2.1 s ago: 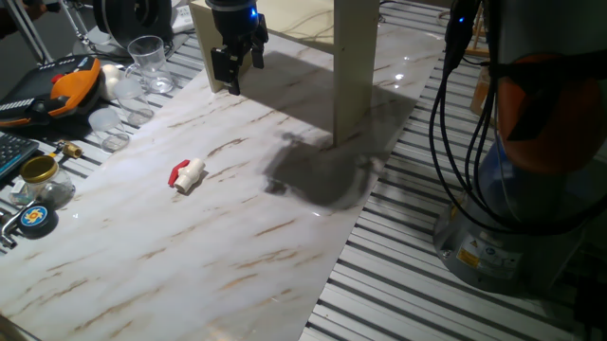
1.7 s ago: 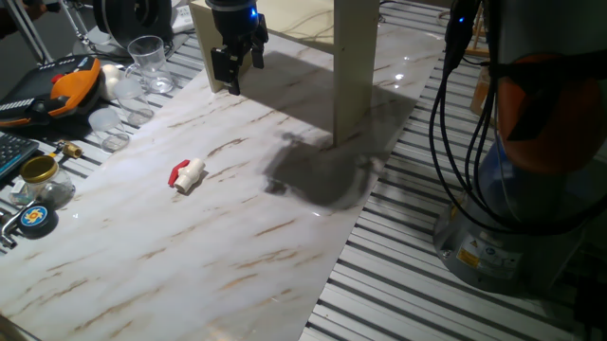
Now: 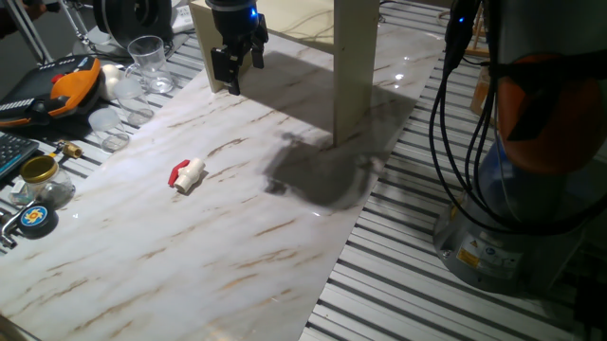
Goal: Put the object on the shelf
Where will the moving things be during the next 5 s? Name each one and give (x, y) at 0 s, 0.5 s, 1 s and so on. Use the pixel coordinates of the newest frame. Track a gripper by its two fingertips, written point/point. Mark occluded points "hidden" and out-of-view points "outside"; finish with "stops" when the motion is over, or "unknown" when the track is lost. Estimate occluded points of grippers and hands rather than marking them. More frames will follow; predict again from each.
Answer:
gripper: (234, 91)/(257, 67) (234, 91)/(257, 67) (234, 91)/(257, 67) (235, 91)/(256, 68) (240, 88)/(251, 75) (244, 86)/(247, 81) (241, 95)/(241, 95) (237, 110)/(237, 110) (234, 122)/(234, 122) (230, 134)/(230, 134) (230, 136)/(230, 136)

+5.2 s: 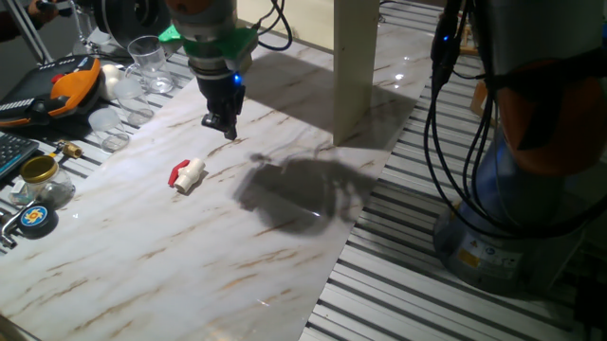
gripper: (230, 136)/(230, 136) (224, 137)/(224, 137) (205, 147)/(205, 147) (198, 158)/(198, 158) (197, 160)/(197, 160) (197, 160)/(197, 160) (192, 163)/(192, 163) (186, 164)/(187, 163) (182, 172)/(193, 160) (176, 176)/(197, 154) (173, 176)/(197, 149)

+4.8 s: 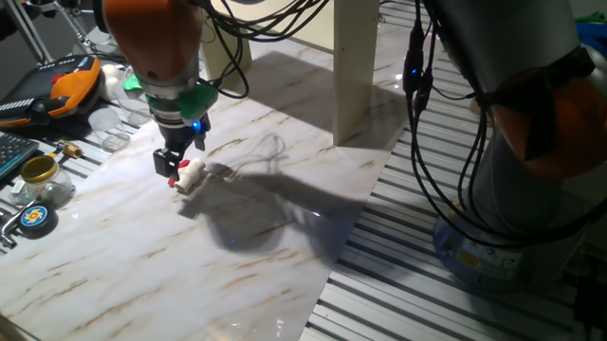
white valve with red handle: (187, 175) (187, 175) (187, 175) (187, 175) (187, 175) (187, 175) (187, 175) (187, 174) (187, 173) (188, 167) (191, 152)
gripper: (173, 175)/(198, 148) (173, 178)/(197, 151) (173, 181)/(198, 154) (173, 182)/(197, 155) (174, 185)/(197, 157) (174, 185)/(197, 157) (174, 186)/(197, 157) (175, 186)/(197, 158) (178, 184)/(196, 160) (177, 176)/(197, 153) (180, 163)/(201, 141)

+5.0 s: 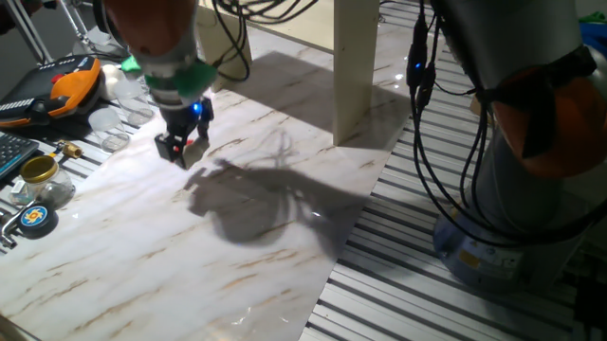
white valve with red handle: (191, 152) (196, 128) (203, 121) (210, 114) (210, 114) (211, 110) (215, 83) (221, 55) (224, 36) (231, 25) (231, 25)
gripper: (180, 163)/(201, 141) (188, 138)/(207, 116) (198, 125)/(217, 104) (202, 122)/(222, 102) (200, 121)/(223, 102) (201, 120)/(223, 100) (205, 94)/(225, 74) (213, 63)/(232, 44) (218, 41)/(237, 23) (225, 30)/(242, 12) (224, 31)/(243, 12)

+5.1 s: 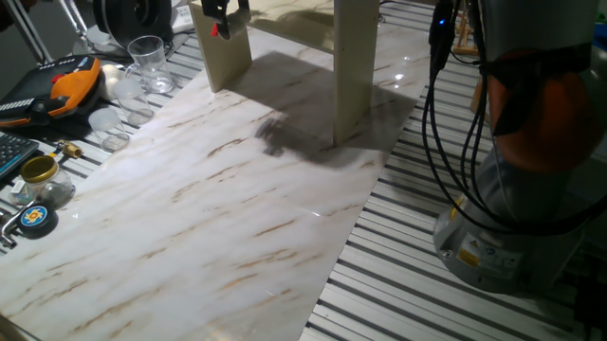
white valve with red handle: (230, 25) (230, 25) (233, 16) (239, 8) (247, 4) (254, 2) stops
gripper: (224, 30)/(243, 13) (223, 30)/(244, 13) (225, 26)/(244, 9) (232, 12)/outside (241, 10)/outside (249, 3)/outside (250, 3)/outside (250, 5)/outside stops

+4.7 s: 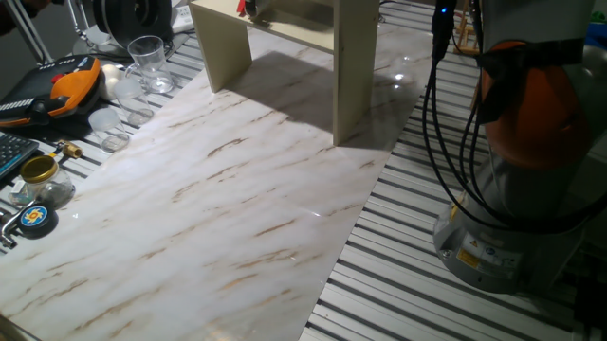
gripper: (250, 9)/outside (248, 8)/outside (246, 4)/outside (241, 1)/outside (231, 4)/outside (224, 8)/outside (224, 23)/(231, 17) (226, 41)/(226, 41) (229, 57)/(229, 57) (235, 71)/(235, 71) (242, 78)/(242, 78)

